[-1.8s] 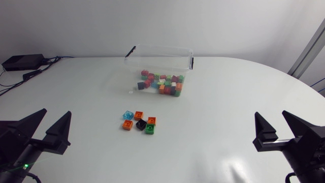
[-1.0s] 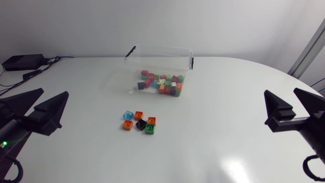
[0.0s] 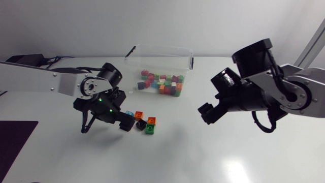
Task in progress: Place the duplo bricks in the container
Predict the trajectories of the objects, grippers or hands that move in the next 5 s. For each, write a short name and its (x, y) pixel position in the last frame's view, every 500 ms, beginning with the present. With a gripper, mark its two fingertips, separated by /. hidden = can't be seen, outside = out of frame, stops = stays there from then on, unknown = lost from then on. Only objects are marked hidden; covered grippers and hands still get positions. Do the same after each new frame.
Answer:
orange duplo brick: hidden (127, 125) (116, 112) (107, 93) (115, 63) (134, 49) (152, 66) (157, 79) (157, 79) (157, 79) hidden
translucent blue duplo brick: (128, 116) (128, 116) (128, 116) (128, 116) (128, 116) (128, 116) (128, 116) (128, 116) (128, 116) (126, 116) (121, 116)
orange duplo brick: (151, 121) (151, 121) (151, 121) (152, 121) (154, 121) (163, 92) (173, 52) (174, 44) (167, 59) (160, 74) hidden
green duplo brick: (150, 129) (150, 129) (150, 129) (150, 129) (152, 128) (159, 99) (167, 57) hidden hidden (151, 80) hidden
robot's left gripper: (114, 125)/(131, 132) (122, 126)/(133, 130) (116, 122)/(122, 123) (103, 98)/(110, 100) (110, 62)/(117, 63) (133, 47)/(139, 48) (134, 56)/(148, 59) (107, 72)/(121, 83) (118, 90)/(120, 108) (128, 108)/(123, 125) (132, 115)/(128, 126)
robot's right gripper: (197, 114)/(215, 101) (174, 128)/(185, 110) (155, 133)/(159, 113) (148, 137)/(150, 118) (150, 137)/(152, 123) (160, 106)/(164, 93) (165, 63)/(174, 53) (163, 54)/(174, 47) (160, 59)/(174, 50) (159, 53)/(177, 42) (144, 106)/(157, 91)

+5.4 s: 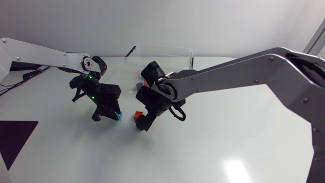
translucent blue duplo brick: (117, 115) (116, 85) (125, 54) (138, 34) (142, 59) (141, 81) stops
orange duplo brick: (139, 116) (139, 116) (139, 116) (139, 116) (139, 116) (139, 116) (139, 116) (139, 116) (139, 116) (137, 117) (145, 68)
black duplo brick: (141, 125) (139, 124) (142, 118) (156, 97) (172, 64) (171, 39) (165, 60) (163, 78) stops
robot's left gripper: (120, 116)/(118, 121) (117, 84)/(116, 90) (127, 48)/(129, 54) (144, 32)/(147, 36) (140, 35)/(151, 43) (125, 50)/(134, 66) (126, 87)/(127, 107) (136, 107)/(132, 127) (142, 112)/(138, 127) (138, 117)/(136, 123) (146, 70)/(145, 76)
robot's right gripper: (140, 128)/(152, 113) (138, 133)/(147, 121) (140, 130)/(144, 125) (154, 101)/(159, 96) (171, 73)/(176, 69) (170, 37)/(176, 34) (159, 46)/(169, 41) (160, 44)/(176, 37) (177, 71)/(195, 60) (192, 101)/(209, 87) (198, 119)/(214, 104)

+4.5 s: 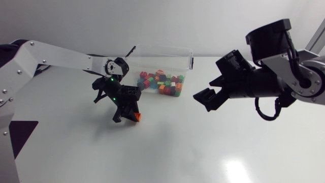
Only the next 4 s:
orange duplo brick: (137, 117) (145, 68) (153, 32) (157, 51) (151, 88) stops
robot's left gripper: (138, 117)/(136, 123) (146, 70)/(145, 76) (155, 27)/(158, 32) (155, 40)/(164, 50) (123, 9)/(138, 23) (80, 6)/(101, 20) (53, 22)/(79, 33) (16, 45)/(48, 48) (21, 76)/(53, 79)
robot's right gripper: (192, 101)/(209, 87) (198, 119)/(214, 104) (203, 133)/(218, 116) (205, 134)/(220, 117) (219, 121)/(240, 104) (248, 100)/(278, 89) (261, 105)/(294, 96) (265, 111)/(300, 105) (260, 114)/(293, 109)

